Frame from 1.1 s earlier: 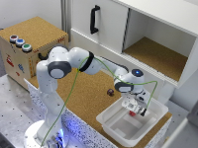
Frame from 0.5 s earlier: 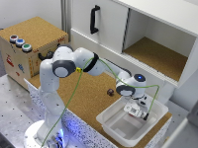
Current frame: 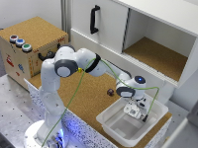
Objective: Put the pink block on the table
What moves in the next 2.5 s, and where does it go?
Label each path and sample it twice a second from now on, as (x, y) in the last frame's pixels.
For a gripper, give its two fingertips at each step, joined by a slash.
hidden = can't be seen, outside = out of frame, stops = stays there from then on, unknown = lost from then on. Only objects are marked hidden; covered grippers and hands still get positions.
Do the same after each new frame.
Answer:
gripper: (139, 114)/(130, 110) (137, 110)/(133, 108) (133, 96)/(129, 93) (120, 82)/(116, 80) (106, 78)/(102, 76) (98, 80)/(94, 78)

